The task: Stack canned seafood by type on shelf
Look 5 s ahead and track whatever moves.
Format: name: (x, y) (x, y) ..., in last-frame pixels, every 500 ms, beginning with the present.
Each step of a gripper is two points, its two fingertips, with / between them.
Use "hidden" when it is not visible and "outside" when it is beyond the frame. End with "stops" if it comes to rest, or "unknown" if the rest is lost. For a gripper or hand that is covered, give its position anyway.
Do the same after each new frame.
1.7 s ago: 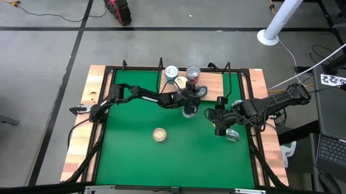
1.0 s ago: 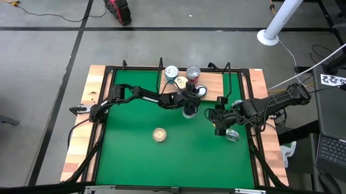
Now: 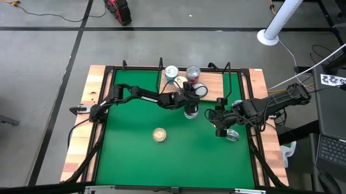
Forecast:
pale green labelled can: (232, 135) (232, 135) (232, 135) (232, 135) (232, 135) (232, 135) (231, 135) (231, 134) (228, 138) (225, 141) (225, 141)
robot's left gripper: (197, 89)/(198, 97) (199, 92)/(199, 100) (200, 99)/(201, 106) (201, 100)/(201, 108) (201, 100)/(201, 108) (201, 101)/(201, 108) (201, 101)/(201, 108) (201, 101)/(201, 108) (201, 102)/(202, 110) (203, 107)/(203, 115) (207, 120)/(206, 129)
robot's right gripper: (211, 121)/(211, 114) (212, 123)/(212, 116) (220, 123)/(221, 116) (229, 134)/(230, 128) (236, 136)/(237, 130) (235, 136)/(237, 130) (236, 135)/(238, 129) (235, 134)/(237, 128) (234, 134)/(236, 128) (232, 135)/(234, 129) (228, 136)/(230, 131)

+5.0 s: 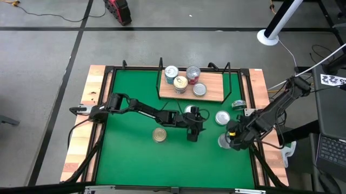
pale green labelled can: (225, 141) (225, 141) (225, 141) (225, 141) (225, 142) (223, 144) (211, 139) (203, 131) (201, 127) stops
robot's left gripper: (207, 120)/(206, 129) (206, 123)/(206, 131) (206, 123)/(205, 132) (206, 123)/(205, 132) (206, 123)/(205, 132) (206, 123)/(205, 132) (203, 123)/(202, 132) (201, 132)/(197, 140) (198, 128)/(194, 135) (198, 127)/(194, 133) (199, 125)/(195, 131)
robot's right gripper: (227, 137)/(229, 131) (223, 139)/(223, 133) (222, 137)/(220, 131) (222, 136)/(220, 130) (223, 137)/(222, 133) (223, 137)/(223, 136) (213, 135)/(213, 135) (206, 120)/(206, 120) (204, 119)/(204, 119) (203, 120)/(203, 120) (203, 122)/(203, 122)

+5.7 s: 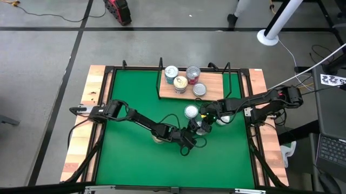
robot's right gripper: (204, 123)/(204, 123) (206, 126)/(206, 126) (205, 125)/(205, 125) (204, 125)/(205, 124) (204, 127)/(206, 122) (204, 127)/(207, 121) (207, 122)/(209, 116) (206, 125)/(208, 120) (207, 130)/(209, 123) stops

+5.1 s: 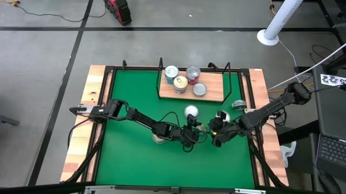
pale green labelled can: (200, 129) (200, 129) (201, 129) (202, 124) (204, 118) (206, 112) (210, 89) (214, 77) (211, 79) stops
robot's left gripper: (202, 124)/(200, 131) (202, 124)/(200, 131) (202, 124)/(200, 131) (202, 124)/(200, 131) (201, 125)/(200, 133) (195, 119)/(194, 127) (187, 116)/(186, 125) stops
robot's right gripper: (206, 132)/(208, 125) (204, 132)/(206, 125) (203, 133)/(205, 126) (203, 132)/(204, 126) (203, 131)/(205, 127) (209, 119)/(211, 114) (213, 93)/(215, 89) (217, 81)/(219, 77) (217, 80)/(218, 75) (215, 83)/(216, 78) (215, 83)/(216, 79)

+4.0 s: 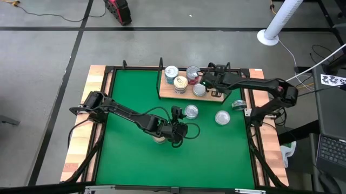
robot's left gripper: (186, 116)/(186, 124) (186, 116)/(185, 124) (186, 116)/(185, 124) (186, 116)/(185, 124) (186, 116)/(185, 124) (186, 116)/(185, 125) (187, 116)/(186, 125) (187, 119)/(186, 128) (187, 119)/(187, 128) (195, 123)/(194, 131) (196, 121)/(196, 130)
robot's right gripper: (217, 80)/(218, 75) (215, 83)/(216, 78) (215, 83)/(216, 79) (215, 86)/(216, 78) (218, 88)/(219, 79) (219, 88)/(221, 79) (213, 94)/(215, 85) (206, 111)/(207, 101) (213, 135)/(210, 125) (219, 131)/(219, 121) (225, 130)/(226, 120)

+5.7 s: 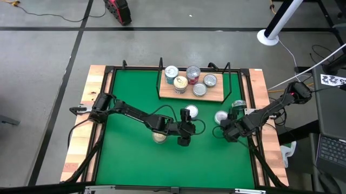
silver can with teal label: (222, 118) (218, 120) (218, 120) (220, 120) (218, 123) (211, 128) (207, 131) (206, 131) (206, 131) (208, 128) (212, 115)
robot's left gripper: (196, 121)/(196, 130) (196, 121)/(196, 130) (196, 121)/(196, 130) (200, 124)/(199, 133) (205, 126)/(204, 135) (207, 131)/(204, 138) (207, 131)/(204, 138) (206, 132)/(204, 136) (206, 132)/(205, 136) (207, 128)/(206, 132) (212, 116)/(211, 121)
robot's right gripper: (226, 129)/(227, 120) (223, 128)/(223, 123) (223, 126)/(223, 125) (222, 126)/(222, 126) (220, 129)/(220, 129) (212, 134)/(212, 134) (208, 136)/(208, 136) (208, 135)/(208, 135) (208, 138)/(208, 133) (216, 133)/(216, 127) (222, 124)/(223, 118)

